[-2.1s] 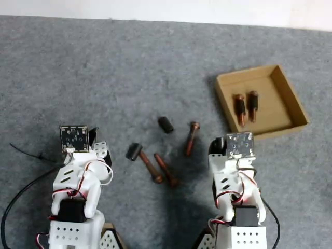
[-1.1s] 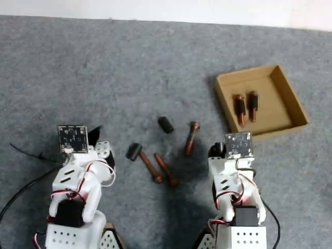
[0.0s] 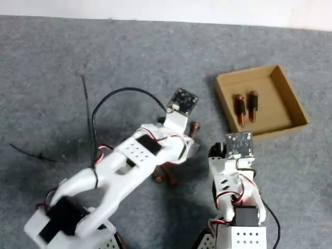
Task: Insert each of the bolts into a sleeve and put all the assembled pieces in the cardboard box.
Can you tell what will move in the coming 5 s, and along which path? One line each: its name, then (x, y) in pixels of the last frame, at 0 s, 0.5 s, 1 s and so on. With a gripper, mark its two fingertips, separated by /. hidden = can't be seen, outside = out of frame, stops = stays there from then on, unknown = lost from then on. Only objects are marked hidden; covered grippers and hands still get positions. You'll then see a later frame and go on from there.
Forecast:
copper bolt: (192, 138) (192, 138) (192, 138) (192, 138) hidden hidden (172, 106) (165, 104) (157, 102) (157, 101) (154, 98)
black sleeve: (218, 149) (218, 149) (218, 149) (218, 149) (219, 147) (210, 144) (188, 140) (183, 136) (178, 133) (172, 132) (172, 133)
left gripper: (182, 139)/(200, 146) (187, 139)/(204, 146) (188, 141)/(200, 146) (186, 143)/(192, 145) (178, 140)/(183, 142) (171, 131)/(177, 133) (168, 112)/(173, 115) (161, 110)/(169, 112) (155, 107)/(164, 109) stops
right gripper: (214, 145)/(223, 144) (214, 145)/(223, 144) (214, 145)/(223, 144) (214, 145)/(223, 143) (214, 143)/(223, 141) (205, 140)/(214, 138) (182, 136)/(191, 132) (176, 133)/(185, 128) (169, 130)/(179, 123) (165, 130)/(176, 121) (165, 131)/(176, 122)

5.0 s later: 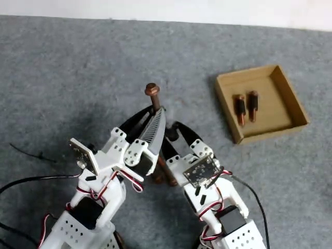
copper bolt: (154, 98) (155, 100) (155, 101) (136, 105) (118, 118) (114, 126) (114, 128) (114, 130) stops
black sleeve: (172, 133) (171, 132) (173, 132) (179, 133) (187, 140) (191, 144) (192, 145) (192, 146) (192, 146) (192, 146) hidden
left gripper: (154, 106)/(162, 107) (154, 108)/(163, 109) (154, 110)/(163, 111) (136, 114)/(144, 114) (116, 126)/(123, 126) (111, 134)/(118, 134) (111, 135)/(117, 135) (110, 136)/(117, 136) (107, 132)/(121, 131) (105, 126)/(121, 125) (109, 126)/(118, 125)
right gripper: (165, 131)/(176, 122) (164, 130)/(176, 122) (166, 130)/(177, 121) (171, 130)/(181, 123) (180, 136)/(189, 131) (185, 141)/(194, 136) (185, 142)/(194, 138) (186, 143)/(195, 139) (186, 143)/(195, 139) (186, 143)/(195, 139) (186, 152)/(195, 147)

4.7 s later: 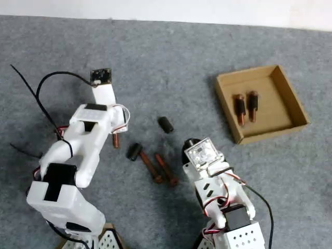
left gripper: (110, 126)/(122, 125) (108, 126)/(115, 126) stops
right gripper: (186, 143)/(195, 139) (186, 157)/(195, 153) (186, 165)/(195, 160) (189, 172)/(198, 167) (191, 177)/(200, 172) (193, 179)/(202, 174) (195, 181)/(203, 176) (195, 181)/(203, 176) (192, 181)/(203, 175) (190, 175)/(201, 169) (188, 167)/(197, 162)

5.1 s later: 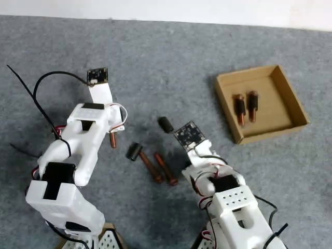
copper bolt: (112, 131) (112, 131) (112, 131) (112, 131) (112, 131) (112, 131) (112, 131) (111, 131) (106, 132) (101, 133) (110, 130)
black sleeve: hidden hidden hidden hidden hidden hidden hidden hidden hidden (188, 142) (180, 144)
left gripper: (108, 126)/(115, 126) (108, 126)/(115, 126) (108, 126)/(115, 126) (108, 126)/(115, 126) (108, 126)/(115, 126) (108, 126)/(115, 126) (108, 126)/(115, 126) (107, 126)/(114, 126) (101, 127)/(108, 126) (96, 127)/(103, 126) (104, 124)/(112, 123)
right gripper: (188, 165)/(197, 160) (192, 176)/(201, 171) (193, 179)/(202, 174) (192, 175)/(201, 170) (191, 171)/(199, 166) (193, 172)/(201, 167) (195, 174)/(204, 170) (196, 173)/(205, 169) (190, 157)/(199, 153) (183, 141)/(192, 137) (172, 140)/(182, 135)

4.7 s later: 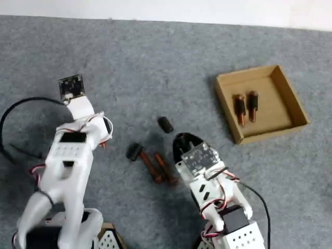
copper bolt: (99, 130) (119, 129) (140, 129) (155, 128) (155, 127) (155, 126) (151, 124) (149, 123) (149, 122) (150, 123) (150, 125)
black sleeve: (183, 143) (177, 146) (172, 149) (168, 152) (168, 151) (168, 150) (168, 148) stops
left gripper: (94, 125)/(101, 123) (114, 123)/(121, 122) (133, 122)/(142, 120) (148, 120)/(157, 119) (147, 120)/(156, 118) (147, 119)/(156, 117) (143, 117)/(152, 114) (142, 115)/(150, 113) (141, 115)/(150, 112) (142, 117)/(151, 114) (143, 119)/(151, 116)
right gripper: (176, 139)/(185, 133) (169, 142)/(179, 136) (163, 146)/(173, 139) (158, 148)/(168, 140) (159, 147)/(169, 140) (159, 147)/(169, 139) (159, 145)/(168, 136) stops

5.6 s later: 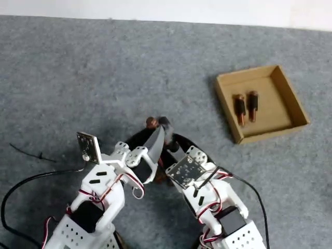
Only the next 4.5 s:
copper bolt: (161, 135) (170, 142) (178, 142) (189, 135) (211, 128) (228, 117) (249, 109) (265, 107) hidden (259, 108)
black sleeve: (171, 144) (171, 144) (177, 142) (188, 135) (211, 128) (228, 116) (239, 108) hidden hidden (259, 105)
left gripper: (153, 128)/(161, 125) (156, 135)/(179, 136) (133, 121)/(157, 115) (130, 120)/(154, 113) (110, 106)/(114, 107) (108, 109)/(112, 111) (107, 112)/(110, 113) (107, 112)/(110, 113) (107, 112)/(110, 113) (102, 111)/(105, 112)
right gripper: (163, 142)/(173, 134) (163, 141)/(174, 133) (167, 140)/(177, 131) (179, 132)/(190, 124) (203, 121)/(217, 118) (222, 111)/(234, 109) (243, 104)/(255, 105) (260, 104)/(271, 106) (255, 104)/(268, 106) (225, 95)/(237, 95)

